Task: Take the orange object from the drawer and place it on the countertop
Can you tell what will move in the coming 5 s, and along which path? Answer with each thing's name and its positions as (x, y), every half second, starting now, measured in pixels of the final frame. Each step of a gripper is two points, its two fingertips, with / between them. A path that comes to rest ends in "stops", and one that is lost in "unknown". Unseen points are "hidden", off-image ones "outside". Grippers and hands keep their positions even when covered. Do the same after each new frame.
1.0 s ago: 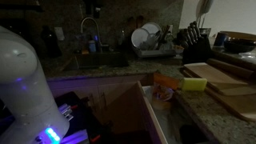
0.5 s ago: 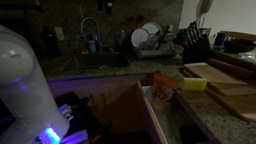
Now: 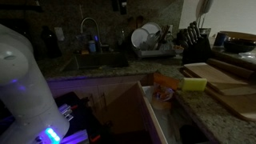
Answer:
orange food pouch: (163, 92) (163, 92) (163, 92) (163, 92) (163, 92) (163, 92) (163, 92) (164, 92) (165, 92) (167, 90) (184, 53)
yellow sponge: (194, 84) (194, 84) (194, 84) (194, 84) (194, 84) (194, 84) (194, 84) (194, 84) (194, 84) (194, 84) (199, 78)
gripper: (123, 14)/(115, 11) (161, 41)/(156, 33) (166, 44)/(162, 36) (175, 69)/(176, 58) (169, 67)/(172, 56) (170, 80)/(175, 71) (166, 84)/(173, 77) (169, 90)/(174, 84) (171, 86)/(172, 84) (177, 84)/(177, 83) (195, 39)/(195, 39)

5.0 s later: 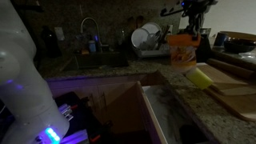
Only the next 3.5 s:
orange food pouch: (184, 53) (234, 23) (241, 57) (235, 72) (229, 83) (225, 88) stops
yellow sponge: (199, 78) (181, 80) stops
gripper: (195, 39)/(195, 39) outside outside outside outside (246, 85)/(247, 85) (241, 91)/(249, 89) (234, 72)/(252, 63)

